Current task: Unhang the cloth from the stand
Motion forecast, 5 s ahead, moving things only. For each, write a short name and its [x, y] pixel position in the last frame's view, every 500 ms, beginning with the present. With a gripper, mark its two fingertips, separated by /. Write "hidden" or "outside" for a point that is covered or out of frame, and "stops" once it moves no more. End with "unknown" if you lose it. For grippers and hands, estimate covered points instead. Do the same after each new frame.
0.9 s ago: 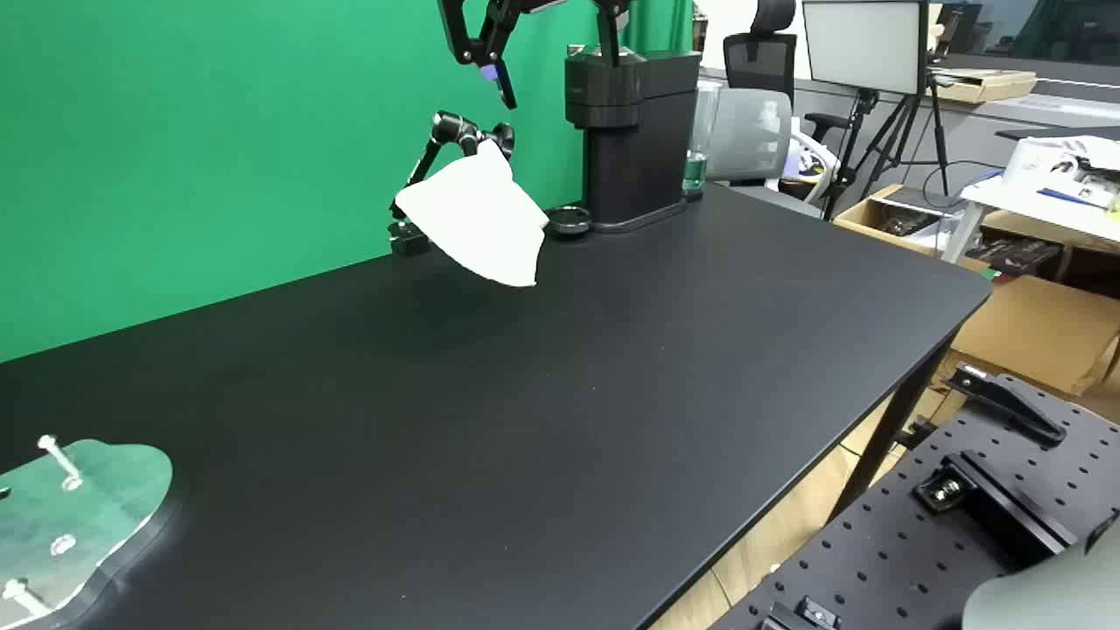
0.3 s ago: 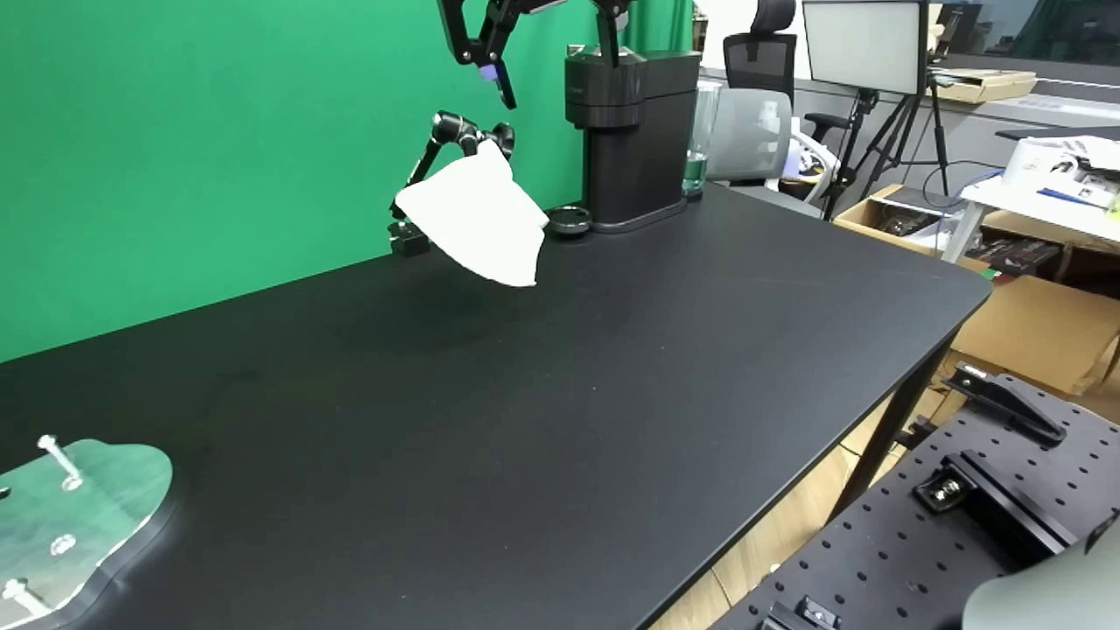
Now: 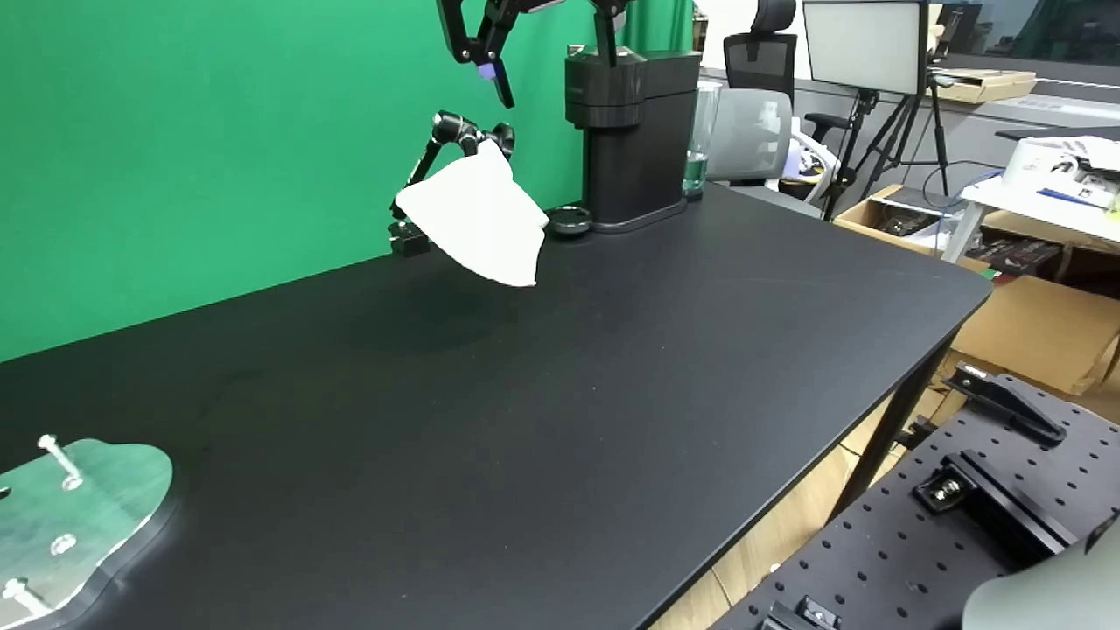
white cloth: [479, 217] [479, 217] [479, 217] [479, 217] [479, 217] [479, 217] [478, 219] [479, 213] [483, 202] [491, 226] [499, 236]
gripper: [600, 62]/[509, 99] [554, 55]/[485, 84] [499, 86]/[454, 112] [516, 110]/[478, 135] [525, 129]/[482, 152] [510, 153]/[483, 165] [497, 169]/[495, 169] [485, 143]/[484, 143] [478, 81]/[477, 81] [491, 135]/[489, 136] [533, 205]/[531, 205]

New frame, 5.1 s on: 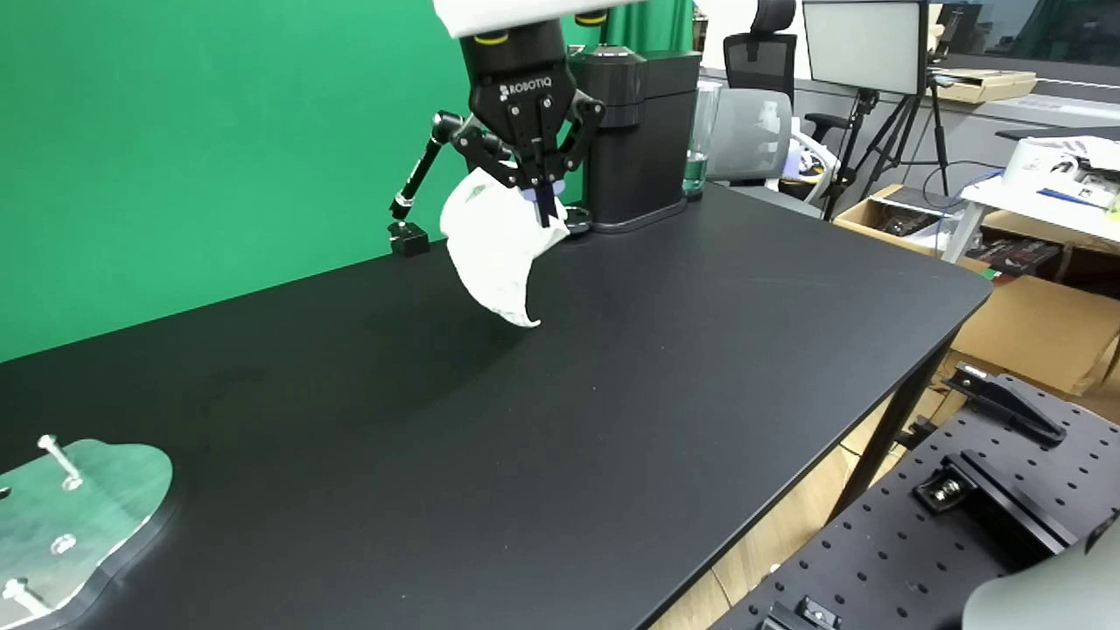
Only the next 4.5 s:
white cloth: [501, 236] [525, 246] [535, 261] [539, 272] [540, 291] [542, 317] [537, 354] [532, 383] [534, 387] [534, 425]
gripper: [547, 221]/[546, 221] [601, 266]/[599, 266] [610, 311]/[609, 311] [612, 321]/[610, 321] [600, 355]/[599, 356] [575, 394]/[574, 395] [531, 441]/[529, 442] [532, 392]/[531, 394] [569, 309]/[552, 319] [587, 258]/[531, 287]

